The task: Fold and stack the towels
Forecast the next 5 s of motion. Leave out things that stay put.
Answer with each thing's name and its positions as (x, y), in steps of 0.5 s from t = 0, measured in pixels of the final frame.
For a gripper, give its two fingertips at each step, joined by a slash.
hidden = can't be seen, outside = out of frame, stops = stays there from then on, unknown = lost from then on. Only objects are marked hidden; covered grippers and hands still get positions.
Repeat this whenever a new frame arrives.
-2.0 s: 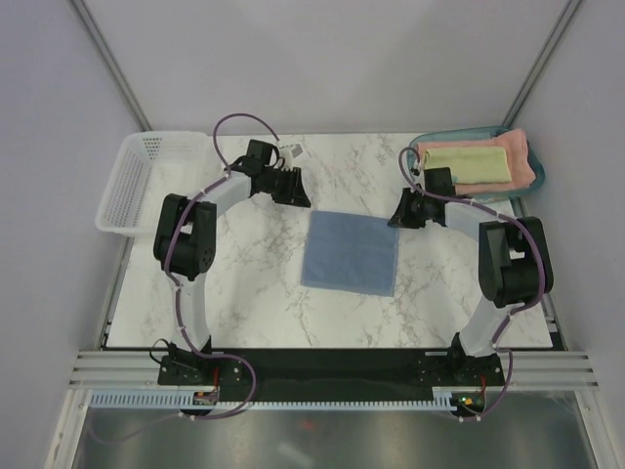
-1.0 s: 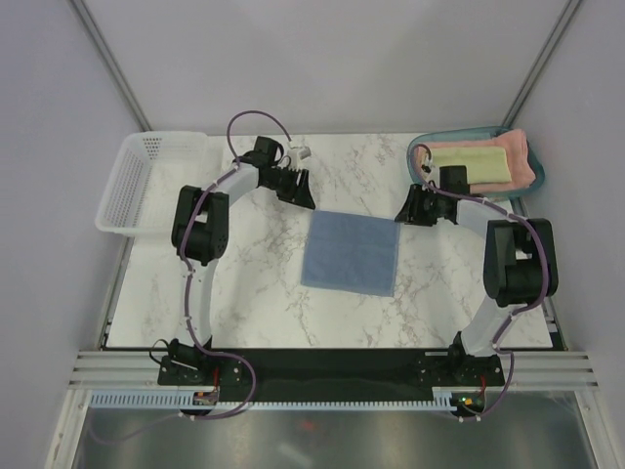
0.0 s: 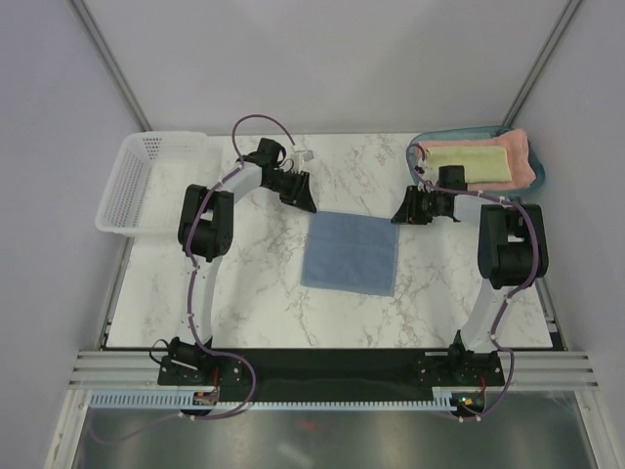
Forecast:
blue bear-print towel: (351, 253) (351, 252) (351, 249) (352, 251) (354, 255) (354, 260) (353, 265) stops
robot's left gripper: (312, 210)/(317, 212) (317, 213)/(317, 213) (314, 215)/(314, 215) (311, 210)/(311, 210) (311, 231)/(311, 231) (309, 239)/(309, 239) (309, 252)/(309, 252) (307, 270)/(307, 270) (297, 266)/(307, 271) (305, 260)/(315, 262) (309, 282)/(318, 283)
robot's right gripper: (393, 221)/(398, 221) (396, 221)/(396, 221) (389, 218)/(389, 218) (396, 211)/(396, 211) (401, 225)/(401, 225) (402, 234)/(402, 234) (403, 250)/(403, 250) (400, 272)/(400, 272) (397, 278)/(406, 282) (398, 266)/(403, 268) (392, 283)/(395, 285)

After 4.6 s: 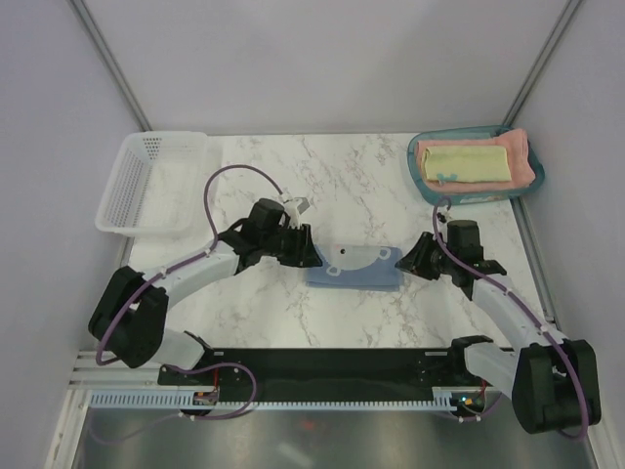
blue bear-print towel: (353, 267) (353, 267) (352, 268) (352, 269) (352, 269) (351, 269) (349, 268) (348, 268) (349, 267) (355, 243) (367, 205)
robot's left gripper: (312, 262)/(321, 263) (310, 281)/(319, 281) (314, 258)/(324, 258) (310, 256)/(320, 255) (303, 242)/(319, 242) (300, 268)/(311, 268) (301, 274)/(308, 273) (298, 277)/(305, 276) (292, 278)/(303, 277) (272, 223)/(289, 223) (259, 235)/(276, 237)
robot's right gripper: (396, 265)/(400, 267) (392, 283)/(396, 285) (387, 263)/(391, 265) (383, 267)/(386, 269) (388, 244)/(403, 250) (390, 263)/(407, 270) (381, 267)/(396, 272) (382, 267)/(391, 270) (385, 270)/(385, 270) (385, 233)/(385, 233) (395, 188)/(395, 188)

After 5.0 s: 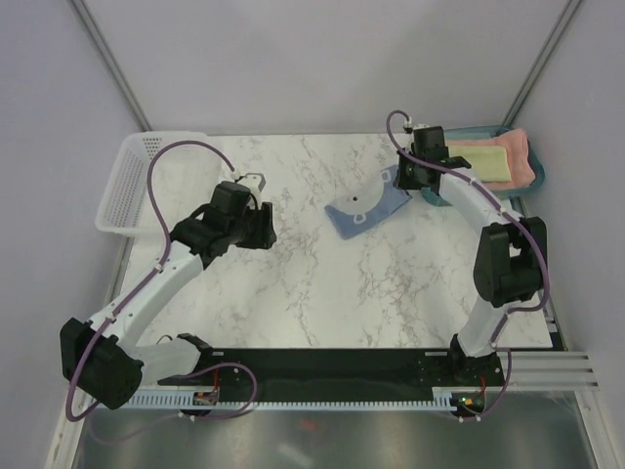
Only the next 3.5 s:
blue bear-print towel: (368, 202) (405, 177) (444, 151) (460, 155) (465, 159) stops
robot's left gripper: (258, 236)/(275, 238) (259, 244)/(276, 247) (263, 246)/(280, 249) (266, 249)/(282, 252) (268, 251)/(285, 254) (263, 213)/(292, 221) (265, 217)/(291, 230) (261, 219)/(287, 234)
robot's right gripper: (398, 184)/(398, 184) (434, 161)/(434, 161) (482, 140)/(482, 140) (500, 153)/(500, 153) (488, 152)/(507, 157) (467, 129)/(498, 140) (411, 215)/(435, 223) (413, 212)/(438, 217)

